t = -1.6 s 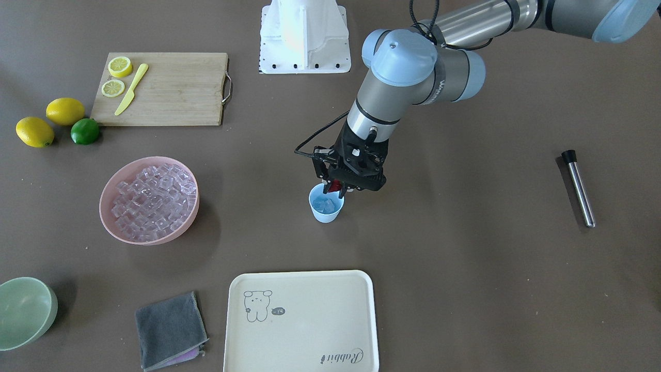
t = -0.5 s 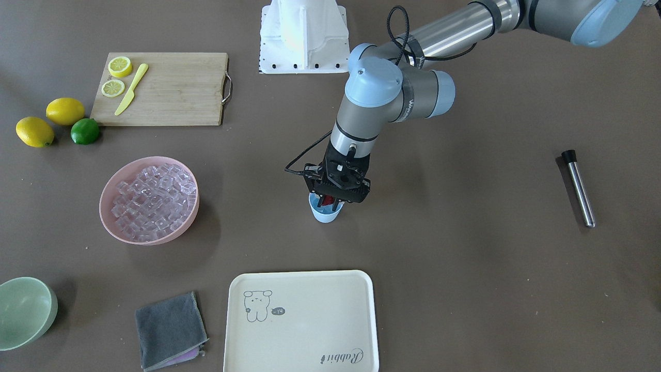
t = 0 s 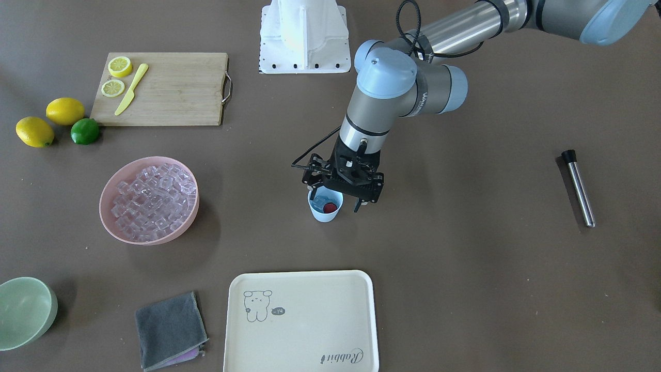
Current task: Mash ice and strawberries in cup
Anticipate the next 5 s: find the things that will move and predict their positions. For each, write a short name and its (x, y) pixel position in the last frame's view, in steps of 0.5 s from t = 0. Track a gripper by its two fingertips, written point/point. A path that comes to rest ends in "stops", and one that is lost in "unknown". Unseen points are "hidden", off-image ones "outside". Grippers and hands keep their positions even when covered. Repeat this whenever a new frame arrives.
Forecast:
steel muddler with black tip: (578, 188) (578, 188) (578, 188) (578, 188) (578, 188) (578, 188) (578, 188) (575, 192) (572, 196) (568, 200) (464, 215)
robot's left gripper: (352, 206)/(316, 196) (471, 235)/(429, 228) (600, 241)/(559, 241) (636, 229)/(599, 232) (632, 220)/(596, 222) (612, 219)/(578, 220) (598, 219)/(578, 220) (597, 217)/(580, 217) (593, 218)/(582, 218) (577, 242)/(565, 241) (500, 278)/(486, 276)

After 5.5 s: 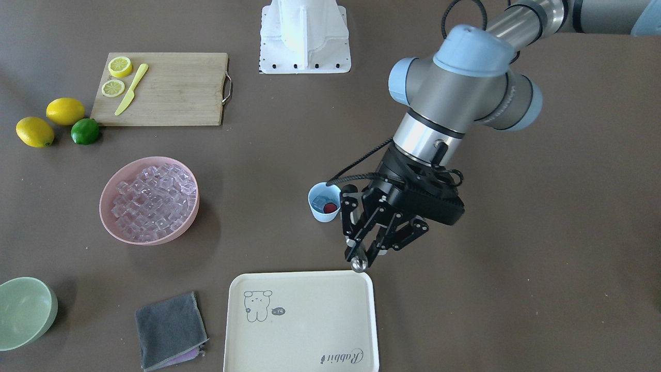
steel muddler with black tip: (353, 230) (342, 222) (332, 213) stops
robot's left gripper: (371, 263)/(355, 258) (338, 236)/(323, 230) (337, 227)/(324, 222) (330, 226)/(317, 220) (332, 235)/(318, 229) (338, 241)/(324, 236) (339, 240)/(326, 235) (339, 235)/(326, 230) (331, 225)/(317, 219) (340, 235)/(326, 229) (338, 235)/(324, 230)

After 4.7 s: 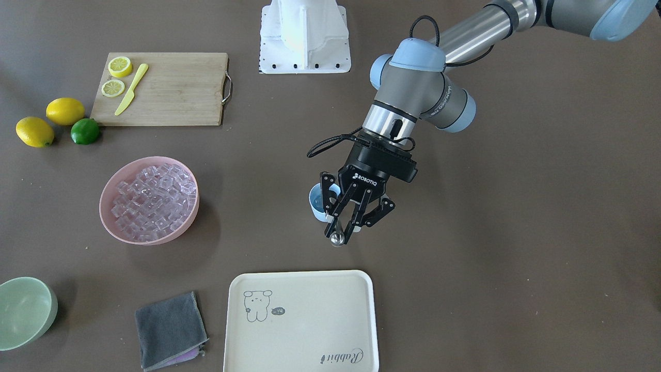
steel muddler with black tip: (333, 219) (329, 216) (327, 215) (375, 230) (473, 240) (575, 226) (596, 207) (593, 200) (579, 198) stops
robot's left gripper: (342, 238)/(328, 233) (335, 232)/(322, 227) (332, 231)/(319, 226) (361, 251)/(346, 245) (494, 278)/(480, 274) (598, 257)/(586, 256) (622, 233)/(610, 232) (601, 225)/(590, 223) (609, 226)/(577, 222) outside/(626, 217) outside/(642, 192)

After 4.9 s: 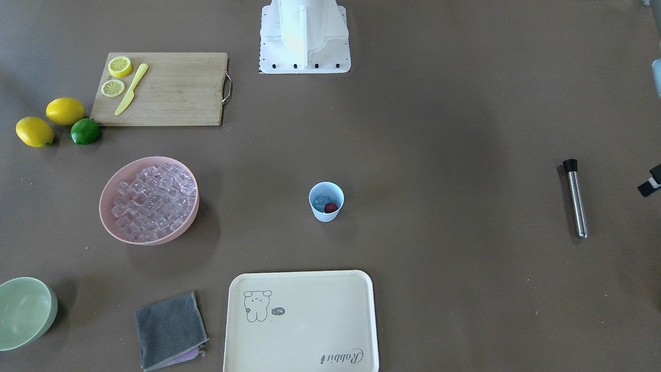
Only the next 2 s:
robot's left gripper: outside/(642, 194) outside outside outside outside

